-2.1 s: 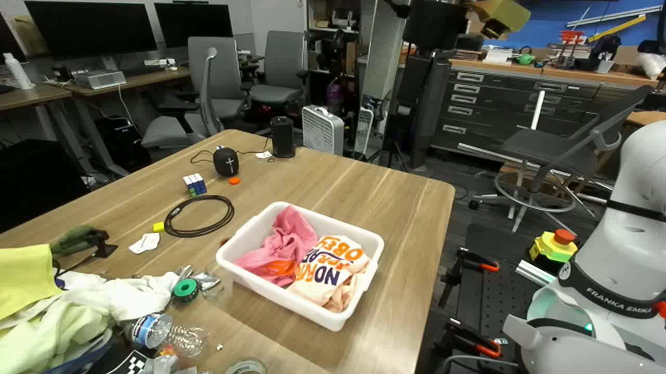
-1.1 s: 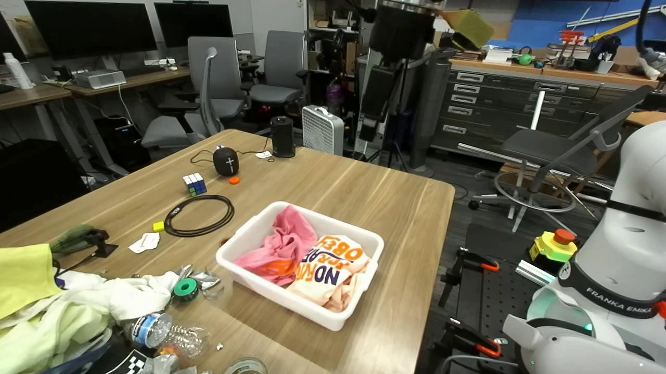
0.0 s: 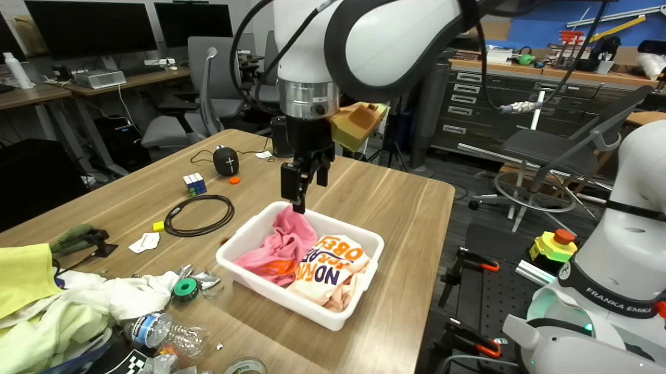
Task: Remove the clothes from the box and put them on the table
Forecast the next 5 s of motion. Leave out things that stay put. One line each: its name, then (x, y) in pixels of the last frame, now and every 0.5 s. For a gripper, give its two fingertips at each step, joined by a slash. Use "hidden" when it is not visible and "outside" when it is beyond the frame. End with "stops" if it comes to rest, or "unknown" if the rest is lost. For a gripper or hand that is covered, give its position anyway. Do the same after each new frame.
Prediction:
peach shirt with printed lettering: (329, 272) (329, 272) (329, 272) (329, 272) (329, 272) (329, 273) (329, 275) (329, 277) (326, 274) (307, 242) (290, 202)
gripper: (321, 185)/(301, 210) (330, 213)/(310, 241) (333, 225)/(315, 253) (338, 239)/(321, 267) (341, 250)/(324, 279) (341, 263)/(325, 292) (344, 271)/(327, 299) (342, 287)/(334, 301) (331, 282)/(329, 285) (307, 229)/(304, 232) (286, 143)/(282, 144)

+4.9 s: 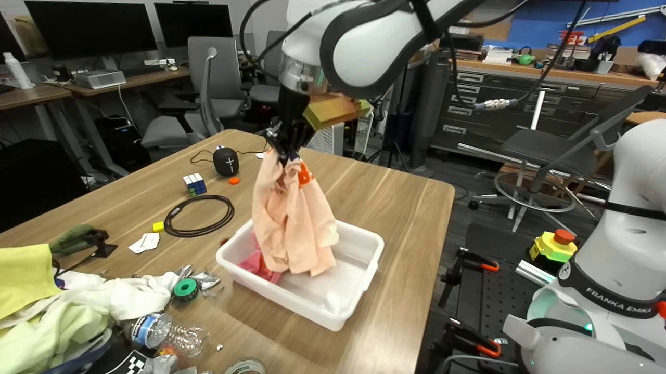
peach shirt with printed lettering: (292, 218) (285, 158) (306, 148) (329, 141) (349, 141) (349, 186) (349, 207) stops
gripper: (288, 164)/(285, 165) (283, 98)/(279, 98) (278, 81)/(273, 80) (308, 70)/(303, 69) (349, 85)/(345, 84) (359, 106)/(349, 106) (372, 107)/(345, 108) (358, 98)/(325, 102) (330, 101)/(294, 109) (314, 138)/(281, 154) (313, 187)/(284, 211)

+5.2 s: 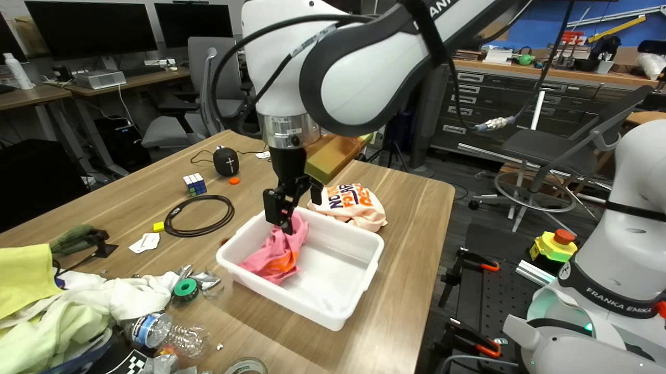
gripper: (315, 202)/(289, 229) (324, 224)/(301, 254) (312, 230)/(288, 257) (298, 224)/(273, 250) (303, 235)/(278, 260) (306, 238)/(281, 262) (307, 236)/(281, 257) (307, 234)/(281, 255) (303, 243)/(290, 254) (299, 247)/(299, 247) (288, 235)/(288, 236)

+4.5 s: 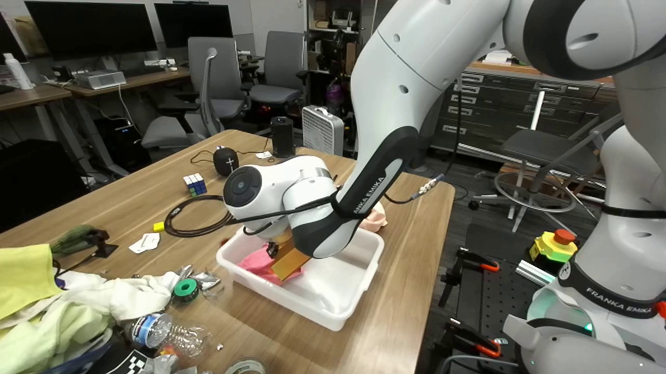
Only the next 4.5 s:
pink shirt with orange print: (277, 252) (270, 242) (260, 223) (256, 180) (292, 145) (334, 143) (342, 171) (350, 199) stops
gripper: (299, 247)/(299, 247) (286, 233)/(285, 233) (256, 174)/(255, 174) (266, 116)/(265, 116) (300, 75)/(299, 75) (344, 85)/(343, 85) (361, 100)/(347, 101) (375, 103)/(345, 110) (380, 95)/(357, 107) (387, 100)/(378, 113)

